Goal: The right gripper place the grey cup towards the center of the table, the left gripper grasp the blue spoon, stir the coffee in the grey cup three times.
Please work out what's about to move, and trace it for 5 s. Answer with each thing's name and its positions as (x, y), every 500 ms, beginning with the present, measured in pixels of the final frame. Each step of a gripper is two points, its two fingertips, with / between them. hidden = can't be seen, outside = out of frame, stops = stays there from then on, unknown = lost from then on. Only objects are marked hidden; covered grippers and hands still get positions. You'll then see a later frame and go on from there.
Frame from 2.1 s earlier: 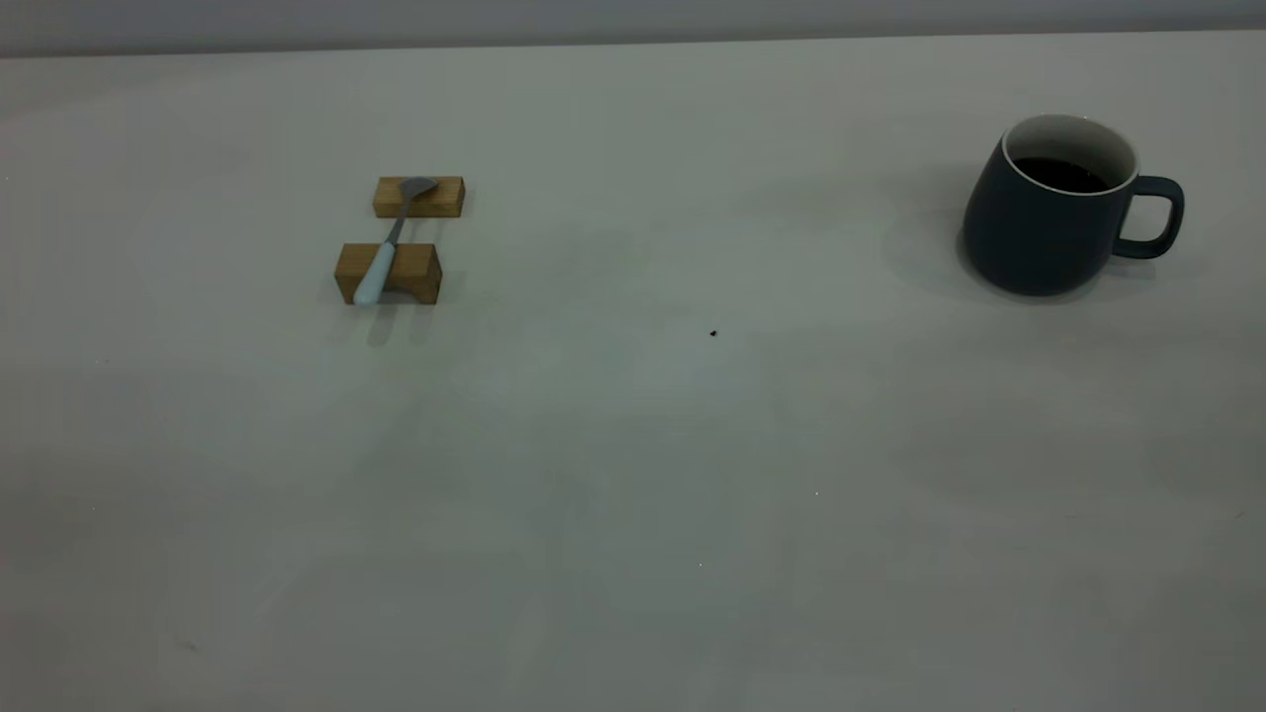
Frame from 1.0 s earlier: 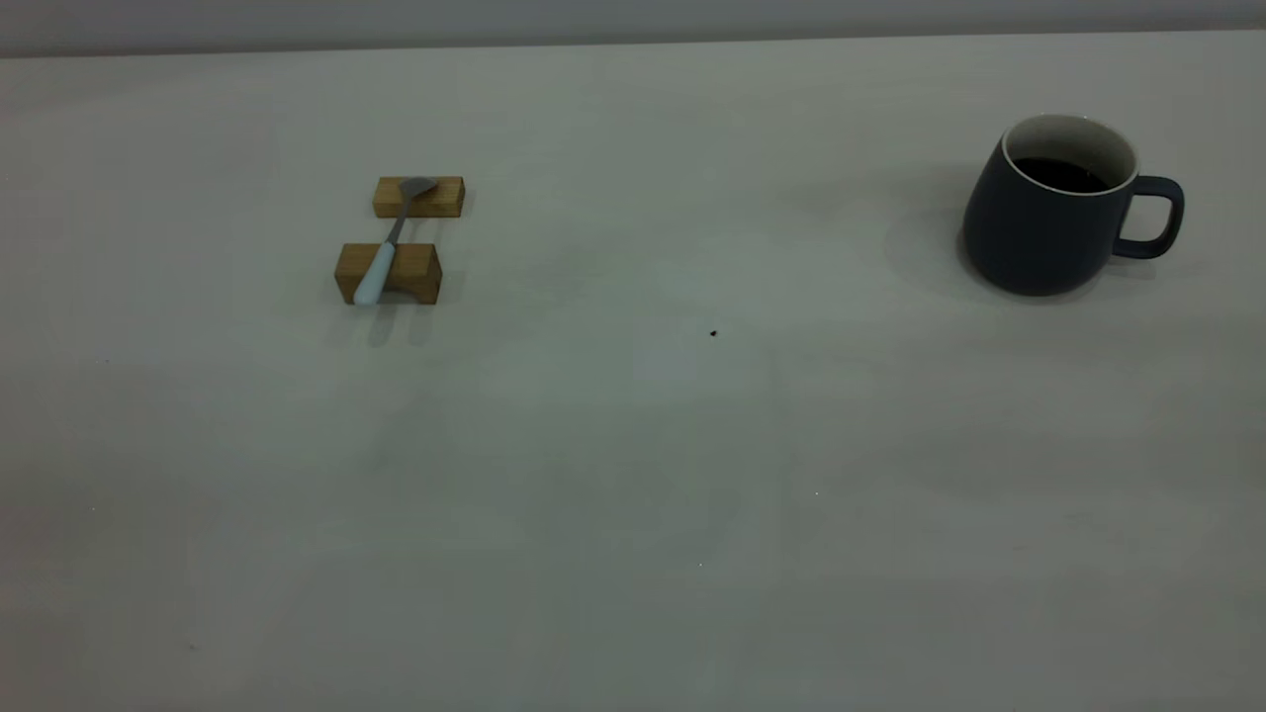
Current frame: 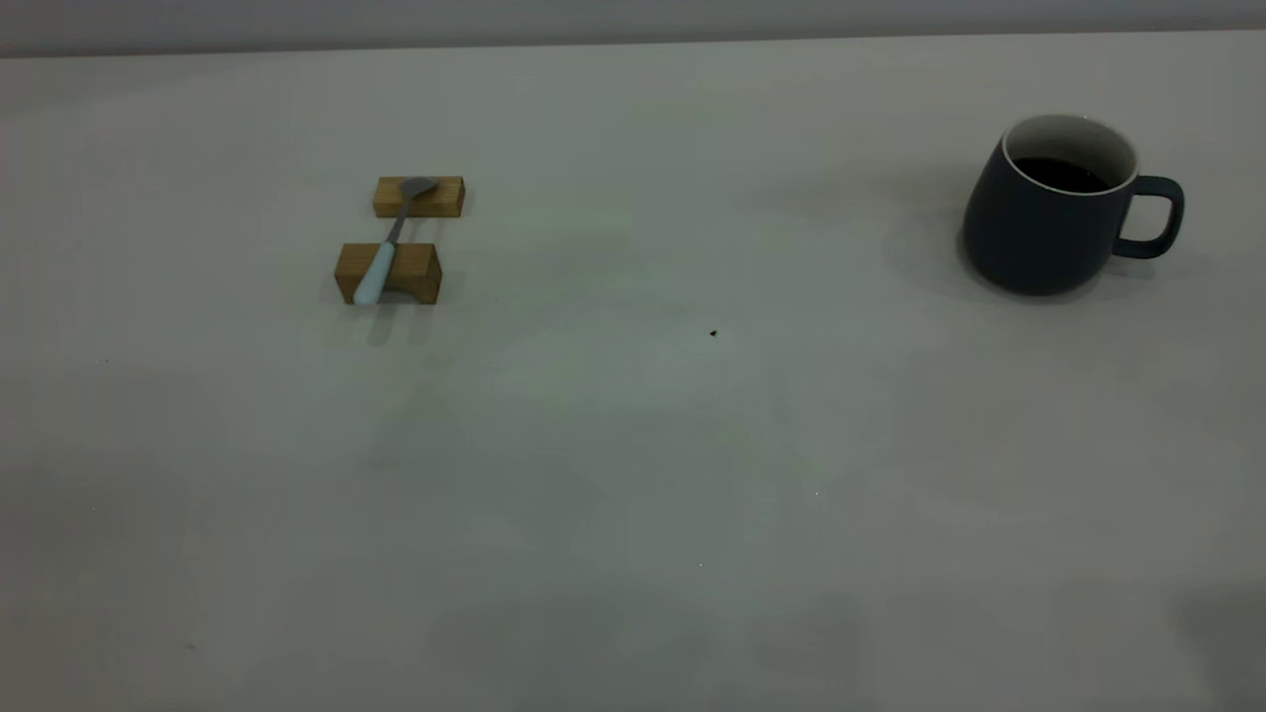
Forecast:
dark grey coffee cup: (1058, 206) (1058, 206) (1058, 206) (1058, 206) (1058, 206) (1058, 206) (1029, 207) (998, 208) (860, 219) (748, 228) (720, 232)
robot's right gripper: outside outside (1227, 125)/outside (1206, 152)/(1249, 81) (1177, 207)/(1211, 139) (1146, 260)/(1169, 197) (1135, 245)/(1143, 227) (1079, 256)/(1087, 242) (910, 240)/(919, 225) (796, 254)/(807, 237) (784, 255)/(797, 237)

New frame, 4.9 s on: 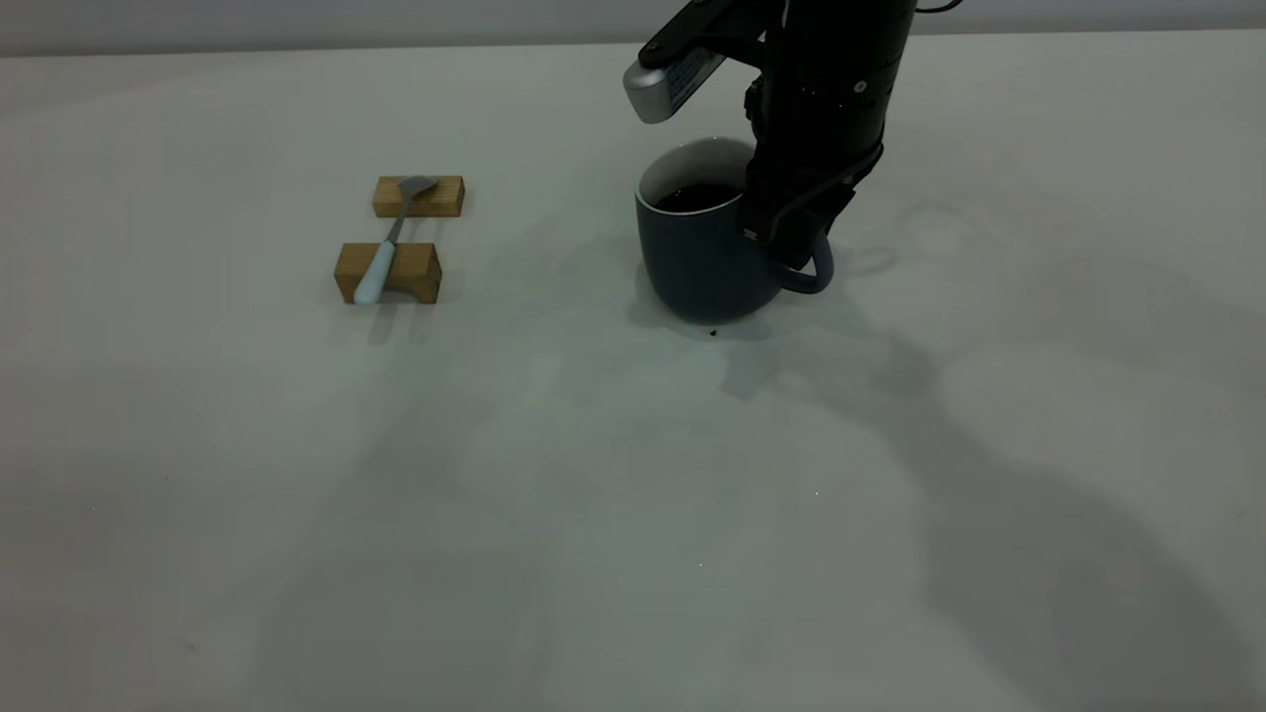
robot's right gripper: (786, 254)/(797, 238) (775, 255)/(794, 228) (805, 245)/(854, 175) outside outside outside outside outside outside outside outside

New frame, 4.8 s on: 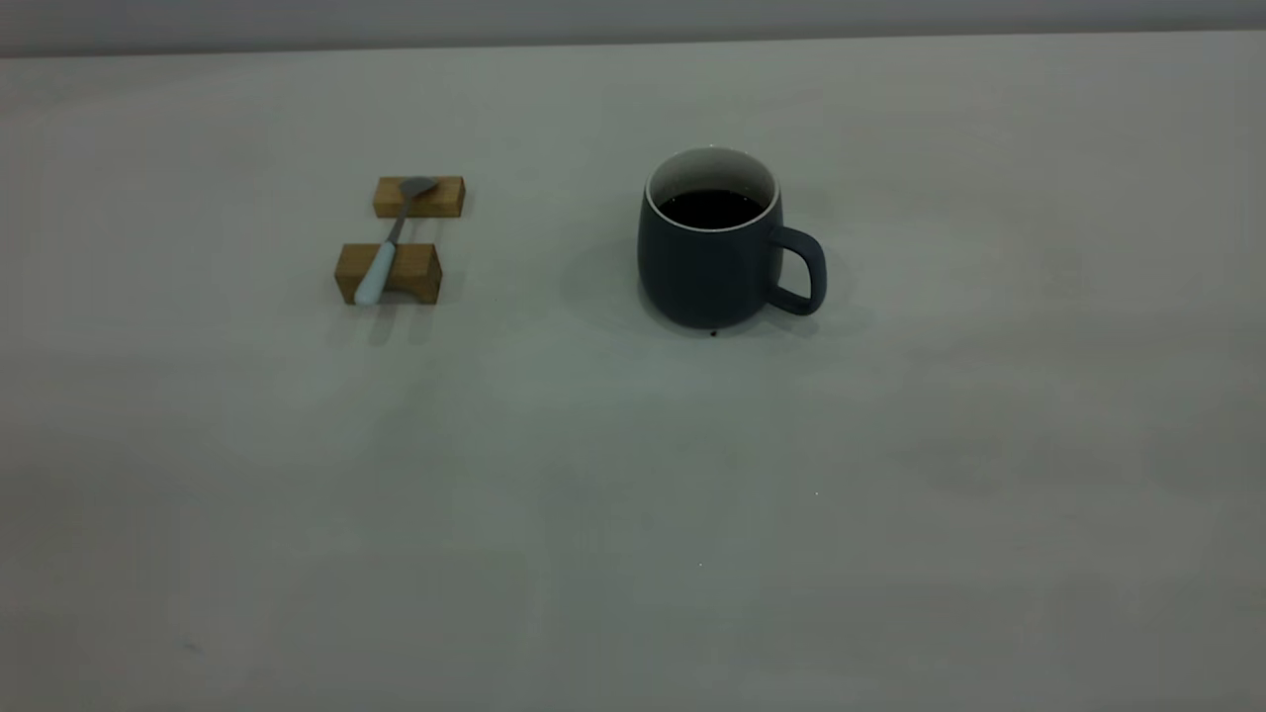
blue-handled spoon: (392, 241) (392, 241) (392, 241) (392, 241) (392, 241) (392, 241) (385, 88) (547, 28) (681, 53) (726, 111) (729, 132)
robot's left gripper: outside outside (25, 30)/(137, 28) (263, 218)/(356, 221) (323, 279)/(407, 281) (355, 308)/(413, 309) (366, 164)/(391, 162) outside outside (773, 31)/(770, 16) (760, 75)/(757, 55)

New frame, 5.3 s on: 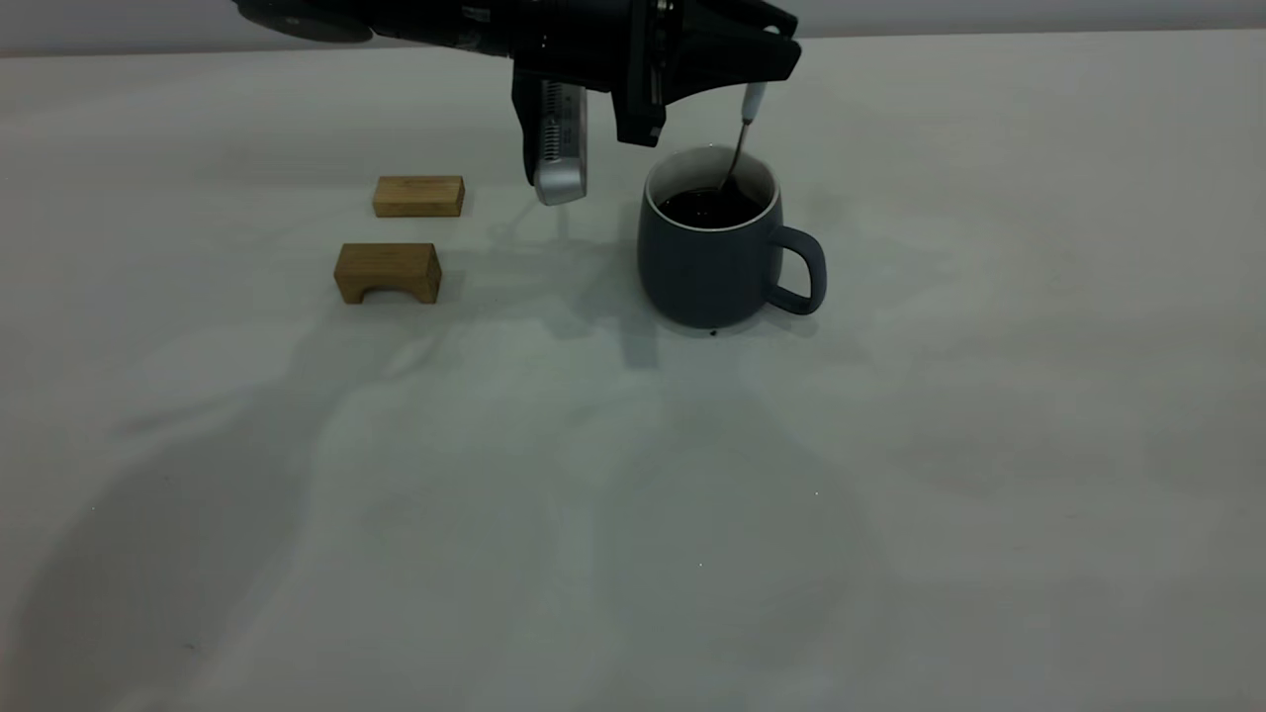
blue-handled spoon: (746, 121) (757, 158) (734, 163) (711, 168) (738, 158) (728, 174) (705, 202) (728, 206) (745, 205) stops
robot's left gripper: (798, 66)/(796, 46) (795, 98)/(793, 82) (779, 63)/(777, 43) (777, 109)/(777, 93) (774, 71)/(772, 52) (788, 132)/(790, 115) (755, 139)/(757, 119) (795, 187)/(804, 142) (639, 125)/(681, 67) outside outside

